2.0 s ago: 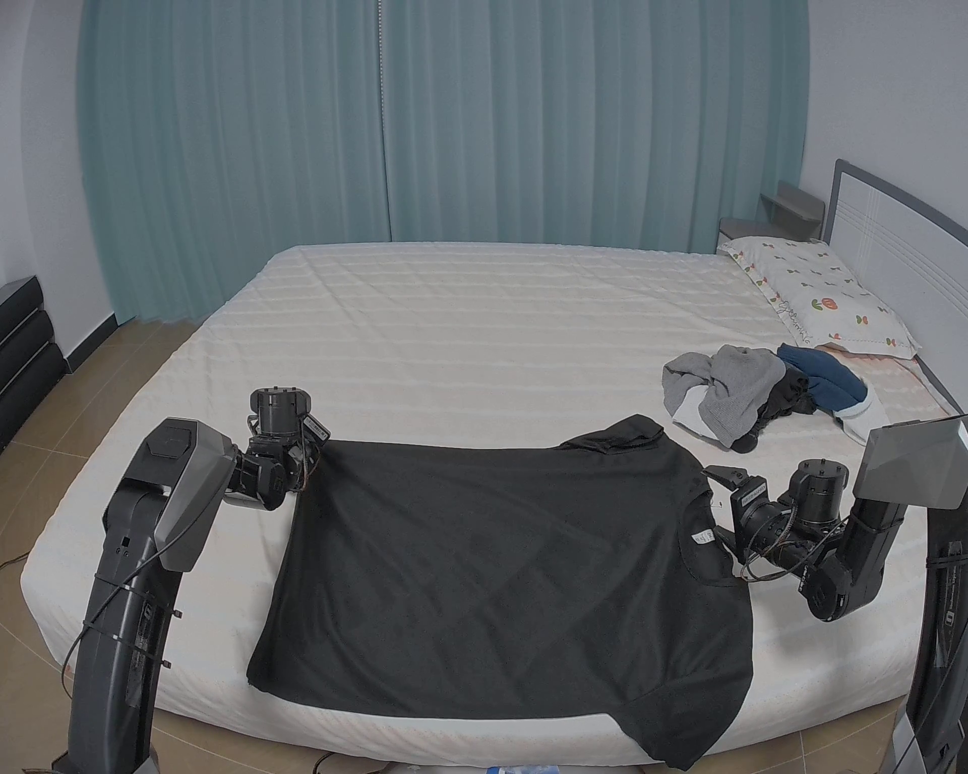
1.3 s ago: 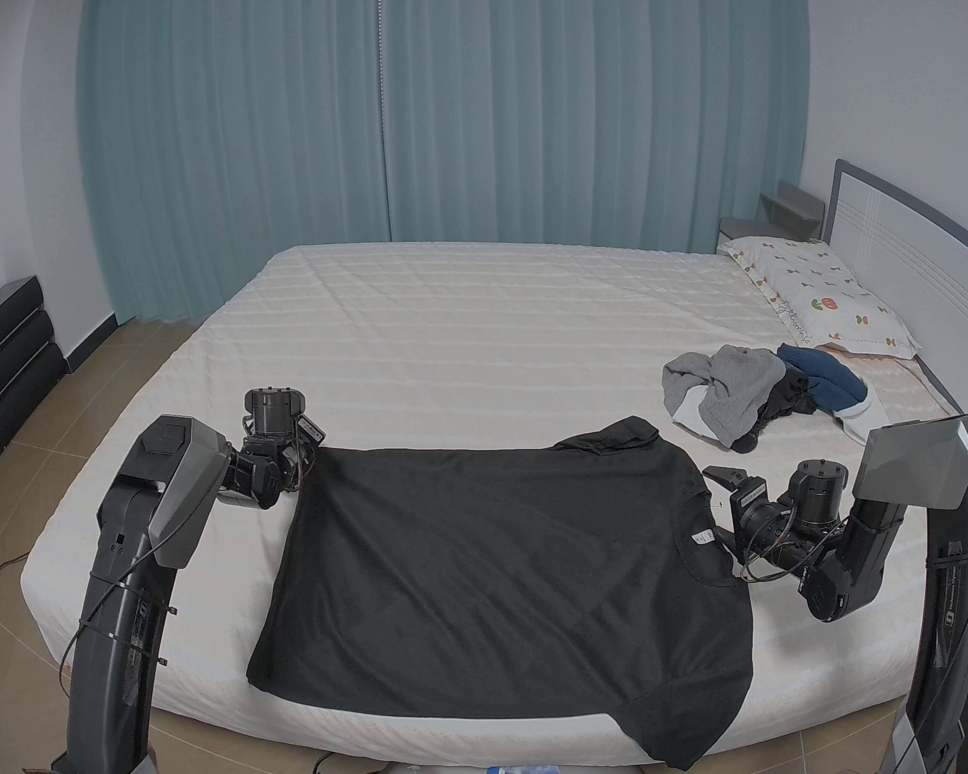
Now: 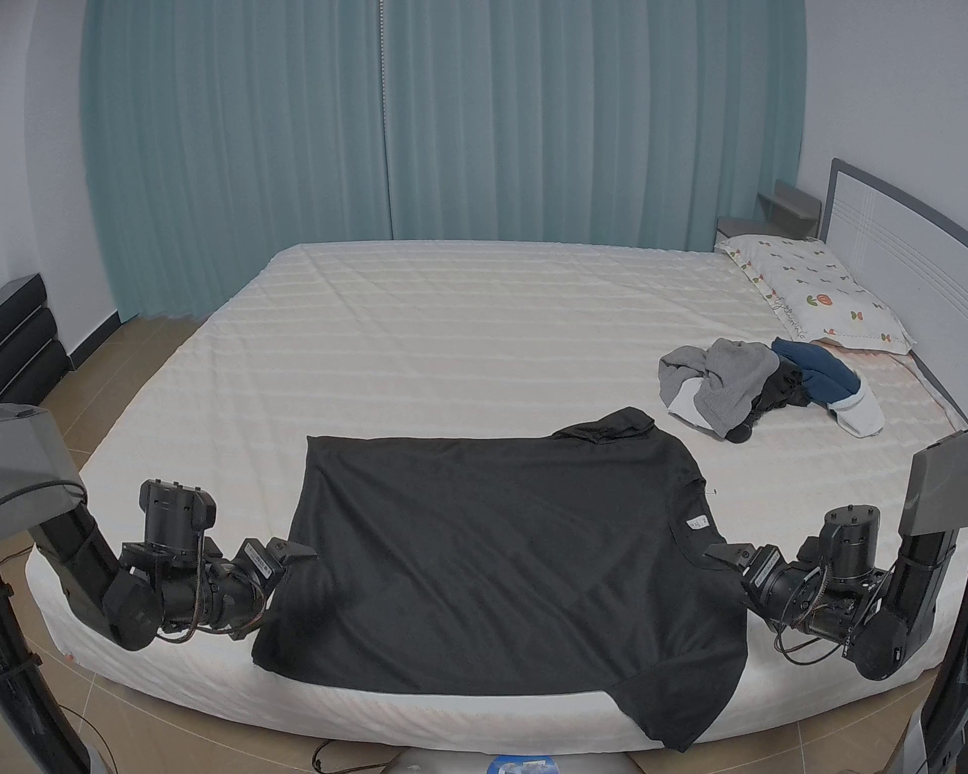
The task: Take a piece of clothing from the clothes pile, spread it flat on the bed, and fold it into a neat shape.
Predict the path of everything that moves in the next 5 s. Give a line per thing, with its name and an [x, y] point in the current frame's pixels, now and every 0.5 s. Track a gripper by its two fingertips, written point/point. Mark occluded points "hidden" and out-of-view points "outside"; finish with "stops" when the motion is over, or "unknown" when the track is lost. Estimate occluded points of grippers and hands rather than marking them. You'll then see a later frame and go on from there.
black T-shirt: [516, 571] [513, 540] [513, 533] [513, 532] [513, 532] [513, 531] [513, 529] [513, 527] [510, 522] [507, 517] [507, 515]
robot's left gripper: [276, 612]/[312, 556] [258, 622]/[300, 576] [257, 623]/[300, 581] [268, 627]/[315, 590] [282, 609]/[285, 607] [271, 602]/[274, 599] [268, 595]/[270, 592] stops
robot's right gripper: [711, 544]/[741, 589] [712, 556]/[743, 600] [709, 560]/[740, 604] [706, 565]/[737, 608] [706, 566]/[737, 609] [711, 571]/[744, 610] [705, 570]/[741, 606] [718, 571]/[719, 573] [710, 542]/[713, 543] [703, 531]/[705, 533] [698, 519]/[738, 545]

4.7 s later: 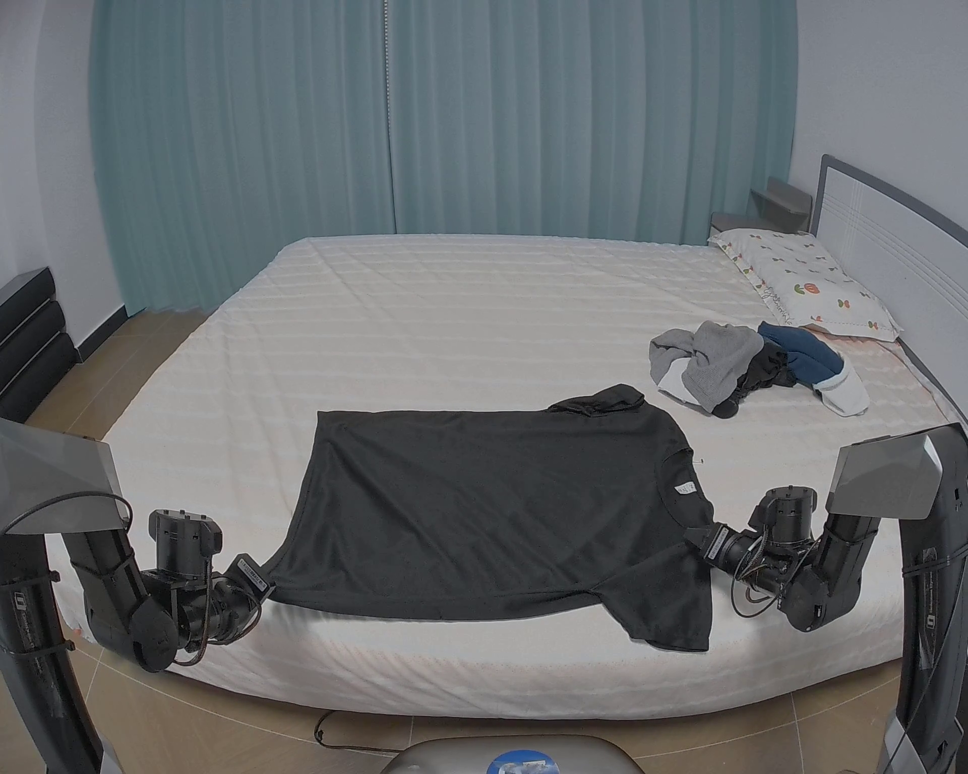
black T-shirt: [507, 515] [507, 515] [507, 515] [507, 515] [509, 520] [511, 526] [512, 534] [512, 548] [511, 564] [511, 579] [512, 575]
robot's left gripper: [266, 591]/[269, 587] [267, 592]/[269, 589] [272, 601]/[275, 598] [275, 602]/[278, 599] [275, 604]/[277, 601] [272, 617]/[274, 615] [274, 633]/[277, 631] [257, 655]/[261, 654] [254, 669]/[258, 668] [247, 692]/[251, 692] [245, 691]/[249, 691]
robot's right gripper: [692, 526]/[717, 540] [700, 537]/[737, 563] [678, 583]/[717, 603] [688, 581]/[705, 589] [716, 595]/[718, 596] [739, 613]/[741, 614] [746, 636]/[749, 636] [755, 656]/[758, 657] [764, 674]/[766, 675] [771, 686]/[774, 686] [774, 681]/[777, 681]

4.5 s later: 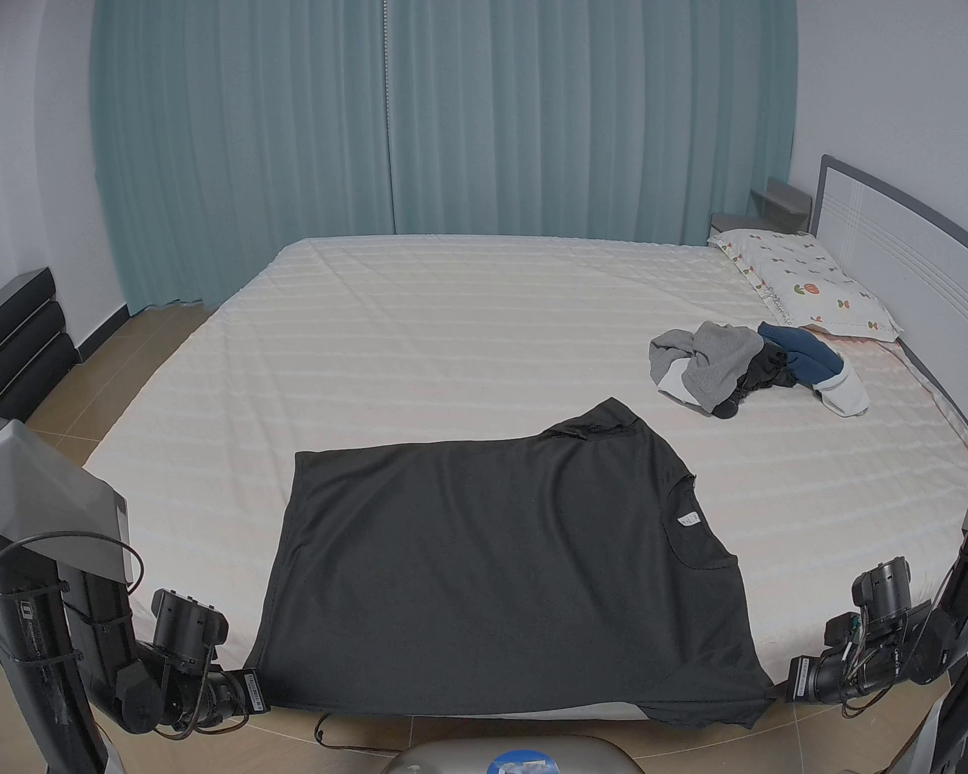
black T-shirt: [511, 579] [512, 575] [513, 557] [513, 545] [512, 543] stops
robot's left gripper: [247, 692]/[251, 692] [245, 691]/[249, 691] [246, 614]/[250, 613] [245, 580]/[249, 579] [249, 572]/[252, 570] [261, 559]/[265, 558] [272, 558]/[275, 556] [277, 562]/[280, 560] [267, 566]/[295, 550] [251, 564]/[299, 530] [236, 551]/[276, 506]
robot's right gripper: [771, 686]/[774, 686] [774, 681]/[777, 681] [778, 603]/[780, 603] [771, 575]/[773, 576] [770, 560]/[772, 561] [753, 544]/[756, 545] [740, 534]/[743, 535] [730, 525]/[732, 526] [720, 539]/[722, 540] [705, 509]/[739, 544] [716, 504]/[737, 555]

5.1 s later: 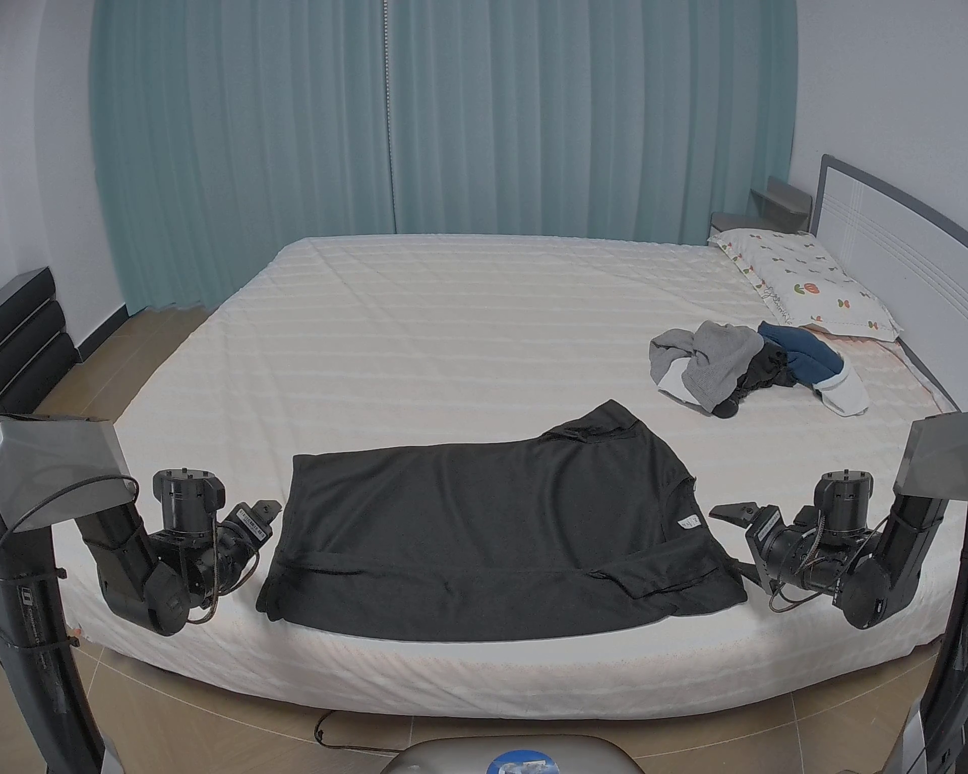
robot's left gripper: [235, 553]/[276, 508] [246, 568]/[285, 521] [264, 574]/[295, 521] stops
robot's right gripper: [715, 506]/[737, 557] [698, 521]/[722, 578] [683, 529]/[708, 586] [672, 531]/[700, 585] [678, 556]/[686, 572] [688, 563]/[690, 565] [667, 529]/[694, 582] [665, 536]/[693, 586] [683, 557]/[685, 559] [685, 567]/[687, 570] [676, 565]/[708, 611]

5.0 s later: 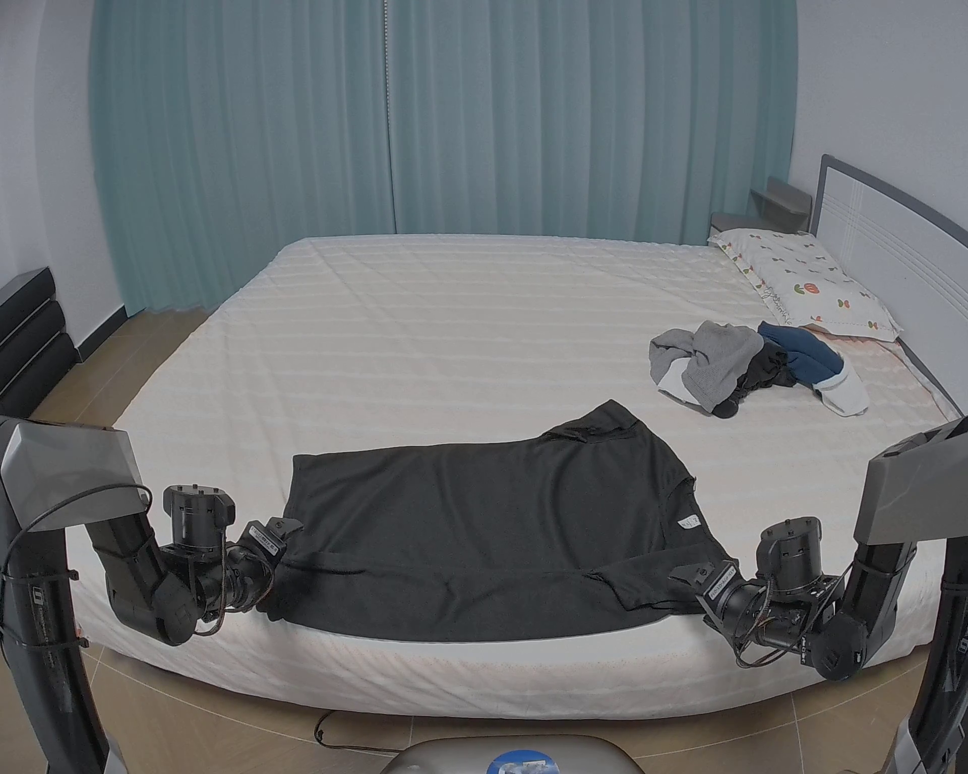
black T-shirt: [507, 538] [507, 538] [507, 538] [507, 542] [507, 567] [508, 580] stops
robot's left gripper: [268, 579]/[299, 527] [263, 570]/[294, 517] [261, 559]/[293, 506] [258, 561]/[292, 510] [258, 559]/[291, 508] [278, 566]/[311, 509] [301, 626]/[349, 582] [287, 606]/[332, 561] [262, 590]/[303, 541] [255, 579]/[293, 527] [260, 584]/[300, 533]
robot's right gripper: [677, 567]/[706, 610] [702, 522]/[731, 575] [672, 527]/[703, 576] [695, 523]/[716, 578] [713, 509]/[726, 568] [712, 514]/[725, 572] stops

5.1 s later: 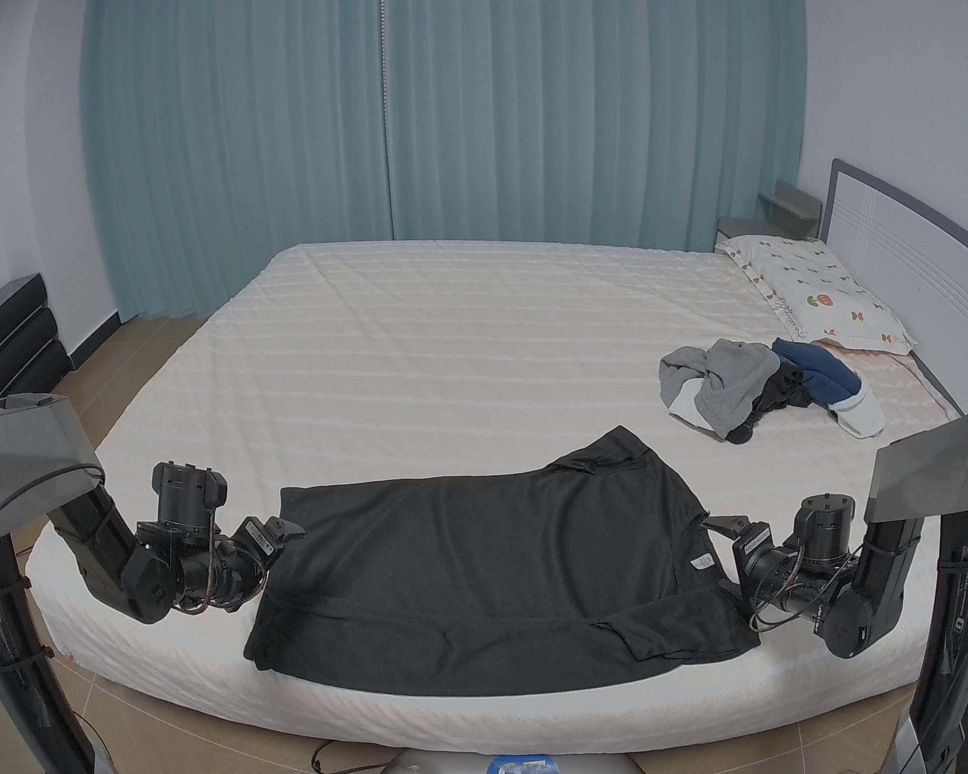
black T-shirt: [508, 580] [524, 583] [533, 594] stops
robot's left gripper: [260, 585]/[301, 534] [260, 585]/[300, 534] [271, 588]/[311, 536] [273, 542]/[315, 493] [286, 500]/[331, 468] [295, 506]/[339, 478] [301, 518]/[340, 495] [311, 494]/[314, 492] stops
robot's right gripper: [709, 517]/[723, 575] [708, 519]/[723, 576] [708, 518]/[723, 576] [705, 521]/[720, 578] [704, 521]/[720, 578] [703, 523]/[719, 580] [701, 525]/[718, 581] [698, 519]/[720, 571] [669, 473]/[708, 507] [651, 452]/[695, 471] [660, 455]/[691, 469]

